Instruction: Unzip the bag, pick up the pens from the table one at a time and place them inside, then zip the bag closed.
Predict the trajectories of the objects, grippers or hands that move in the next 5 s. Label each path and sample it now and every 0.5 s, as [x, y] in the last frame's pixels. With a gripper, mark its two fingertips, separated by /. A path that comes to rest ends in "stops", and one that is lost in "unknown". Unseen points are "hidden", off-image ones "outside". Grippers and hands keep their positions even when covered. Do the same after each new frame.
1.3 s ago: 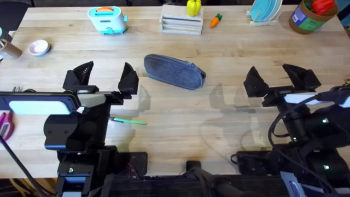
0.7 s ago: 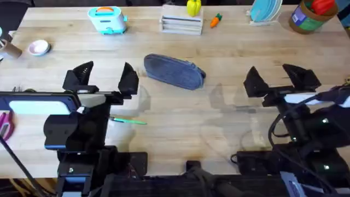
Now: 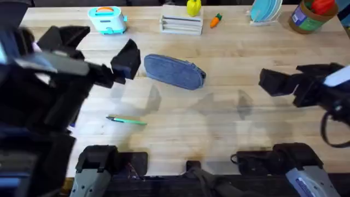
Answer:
robot's left gripper: [90, 28]/[130, 38] outside/[134, 21] [120, 2]/[140, 36] [144, 27]/[152, 55] [150, 47]/[155, 68] [153, 50]/[157, 70] [153, 53]/[157, 72] [155, 62]/[155, 62] stops
robot's right gripper: [266, 68]/[299, 66] [275, 53]/[310, 51] [276, 47]/[312, 44] [276, 46]/[312, 43] [277, 42]/[314, 39] [277, 42]/[314, 39] [277, 42]/[314, 39] [276, 43]/[312, 41] [243, 48]/[266, 52] [197, 63]/[218, 58] [188, 64]/[208, 55]

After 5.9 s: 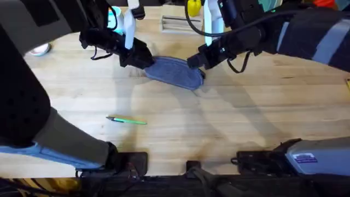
robot's left gripper: [155, 60]/[155, 60] [156, 60]/[156, 60] [154, 60]/[154, 60] [154, 60]/[154, 60] [154, 60]/[154, 60] [153, 60]/[153, 60] [153, 60]/[153, 60] [152, 50]/[157, 70] [127, 32]/[137, 56] [126, 35]/[132, 62] [126, 35]/[131, 63]
robot's right gripper: [190, 64]/[192, 63] [192, 58]/[192, 58] [192, 49]/[192, 49] [183, 47]/[183, 47] [151, 41]/[151, 41] [139, 36]/[149, 34] [172, 31]/[192, 21] [189, 19]/[213, 2] [187, 29]/[210, 9] [180, 44]/[180, 43] [178, 51]/[178, 51]

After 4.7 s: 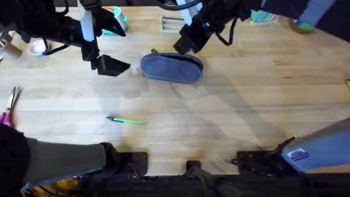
robot's left gripper: [126, 35]/[132, 63] [127, 36]/[132, 63] [127, 37]/[132, 64] [127, 37]/[132, 64] [126, 41]/[131, 67] [121, 47]/[125, 75] [88, 45]/[99, 74] [68, 51]/[82, 79] [73, 56]/[85, 82] stops
robot's right gripper: [179, 49]/[179, 48] [177, 52]/[177, 52] [175, 63]/[175, 63] [168, 73]/[180, 57] [168, 70]/[181, 54] [173, 41]/[190, 20] [153, 79]/[169, 55] [135, 126]/[145, 97] [126, 138]/[135, 112] [135, 119]/[135, 119] [145, 115]/[145, 115]

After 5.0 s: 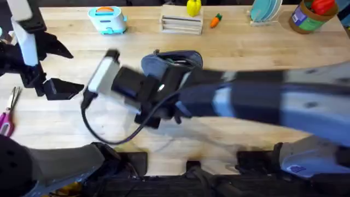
green pen: hidden [153, 51] [189, 52] [190, 59] [185, 60] [179, 62] stops
robot's left gripper: [74, 56]/[85, 83] [76, 53]/[88, 79] [121, 40]/[125, 68] [133, 43]/[136, 67] [133, 43]/[136, 67] [133, 42]/[136, 67] [133, 42]/[136, 66] [131, 38]/[135, 63] stops
robot's right gripper: [145, 115]/[145, 115] [163, 59]/[163, 59] [199, 59]/[199, 58] [199, 61]/[199, 61] [180, 61]/[180, 60] [179, 74]/[180, 49] [169, 53]/[183, 29] [147, 40]/[171, 37] [142, 53]/[163, 52] [144, 54]/[155, 54] [150, 52]/[150, 52]

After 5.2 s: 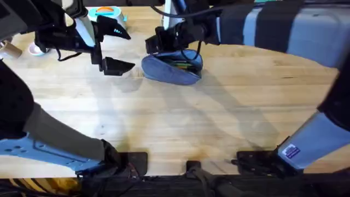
blue denim zipper pencil bag: [172, 67] [173, 67] [173, 67] [174, 66] [176, 64] [178, 62] [179, 63] [176, 66] stops
robot's left gripper: [131, 38]/[135, 62] [132, 37]/[137, 61] [148, 46]/[150, 67] [153, 51]/[154, 64] [154, 57]/[154, 57] [157, 56]/[157, 56] [159, 56]/[159, 56] [154, 60]/[154, 60] [154, 60]/[154, 60] [154, 49]/[155, 69] [153, 47]/[154, 68]
robot's right gripper: [150, 49]/[150, 49] [150, 45]/[151, 45] [151, 46]/[151, 46] [151, 46]/[151, 46] [156, 47]/[156, 47] [190, 39]/[190, 39] [217, 43]/[218, 43] [239, 56]/[239, 57] [242, 19]/[261, 22] [238, 12]/[270, 16] [238, 12]/[270, 16]

